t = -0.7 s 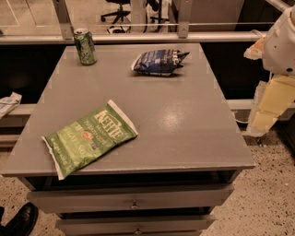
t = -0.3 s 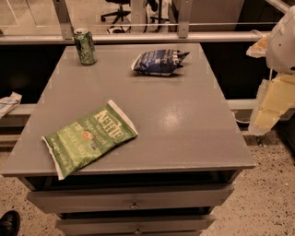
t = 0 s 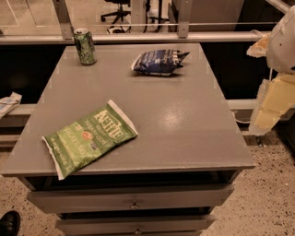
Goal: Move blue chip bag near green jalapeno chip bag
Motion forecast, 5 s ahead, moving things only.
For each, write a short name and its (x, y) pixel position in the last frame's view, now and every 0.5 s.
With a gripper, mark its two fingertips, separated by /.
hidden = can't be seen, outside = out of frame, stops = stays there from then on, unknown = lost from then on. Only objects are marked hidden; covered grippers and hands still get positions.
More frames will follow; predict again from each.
robot gripper: (254, 133)/(248, 53) (229, 110)/(232, 38) (210, 96)/(220, 30) (195, 87)/(210, 26) (180, 78)/(201, 22) (169, 80)/(192, 32) (162, 80)/(187, 38) (157, 79)/(182, 42) (155, 77)/(178, 45) (156, 73)/(172, 51) (159, 66)/(169, 53)

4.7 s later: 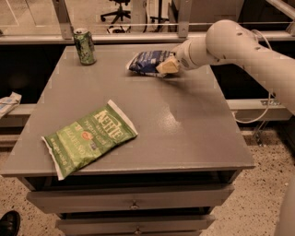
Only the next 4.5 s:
blue chip bag: (154, 64) (153, 62) (152, 61) (151, 64) (149, 77) (149, 91) (148, 102) (148, 108) (153, 113) (153, 113)
robot gripper: (158, 69)/(170, 54) (160, 65)/(169, 52) (161, 60)/(169, 50) (163, 61)/(169, 52) (163, 72)/(169, 63) (165, 85)/(171, 74) (166, 95)/(172, 82) (164, 103)/(170, 82) (164, 116)/(168, 76) (175, 120)/(183, 61)

